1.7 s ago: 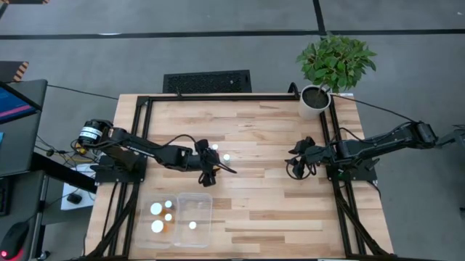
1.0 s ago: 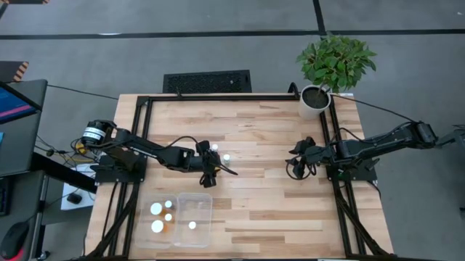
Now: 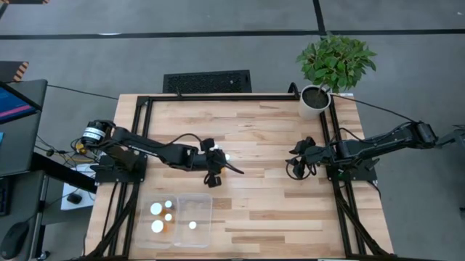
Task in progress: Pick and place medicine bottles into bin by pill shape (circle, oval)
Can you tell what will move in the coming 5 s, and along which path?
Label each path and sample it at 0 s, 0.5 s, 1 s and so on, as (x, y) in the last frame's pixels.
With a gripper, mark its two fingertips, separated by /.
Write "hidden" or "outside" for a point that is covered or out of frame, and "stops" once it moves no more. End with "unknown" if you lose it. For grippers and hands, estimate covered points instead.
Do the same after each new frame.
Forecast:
amber pill bottle with white cap: (222, 167) hidden hidden (194, 209) (191, 209) (189, 209) (191, 209) hidden hidden hidden hidden
robot's left gripper: (223, 160)/(224, 165) (224, 176)/(225, 182) (205, 200)/(206, 207) (195, 205)/(196, 212) (189, 199)/(191, 205) (189, 203)/(191, 209) (191, 204)/(192, 210) (192, 205)/(192, 211) (192, 206)/(193, 212) (191, 205)/(192, 215) (191, 204)/(192, 216)

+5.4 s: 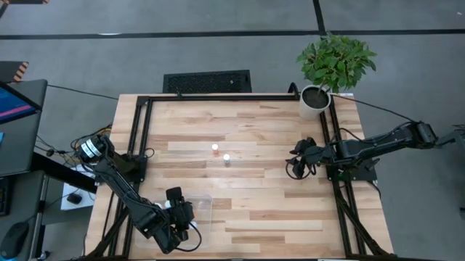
robot's left gripper: (192, 204)/(194, 216) (192, 204)/(194, 216) (198, 204)/(200, 217) (211, 173)/(214, 185) (236, 149)/(238, 160) (232, 154)/(233, 165) (229, 155)/(230, 165) (228, 157)/(229, 163) (228, 159)/(229, 161) (228, 155)/(228, 162) (226, 152)/(227, 162)

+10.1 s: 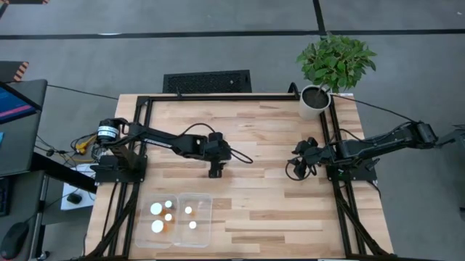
robot's left gripper: (225, 153)/(225, 163) (226, 152)/(226, 161) (227, 156)/(226, 160) (233, 163)/(233, 168) (221, 189)/(221, 196) (201, 204)/(203, 211) (198, 202)/(200, 208) (200, 202)/(202, 208) (201, 201)/(202, 207) stops

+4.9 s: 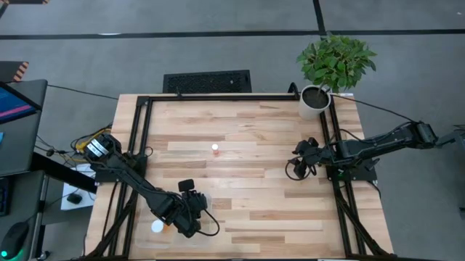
pink pill bottle with white cap: (215, 149) (215, 149) (215, 149) (215, 149) (215, 149) (215, 149) (215, 149) (215, 149) (214, 152) (209, 174) (201, 204)
robot's left gripper: (201, 198)/(203, 207) (204, 200)/(205, 208) (207, 195)/(208, 204) (206, 166)/(208, 180) (214, 139)/(217, 153) (218, 136)/(220, 148) (217, 142)/(218, 153) (216, 144)/(217, 149) (216, 145)/(217, 149) (213, 161)/(213, 166) (198, 199)/(198, 205)

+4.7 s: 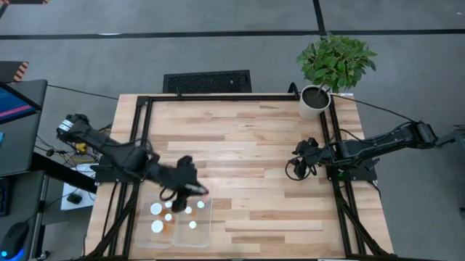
pink pill bottle with white cap: (203, 194) (200, 211) (200, 217) (198, 216) hidden hidden hidden hidden hidden hidden hidden
robot's left gripper: (205, 182)/(204, 188) (198, 203)/(197, 210) (200, 212)/(200, 218) (199, 211)/(199, 217) (202, 207)/(202, 213) (202, 206)/(202, 212) (201, 208)/(201, 214) stops

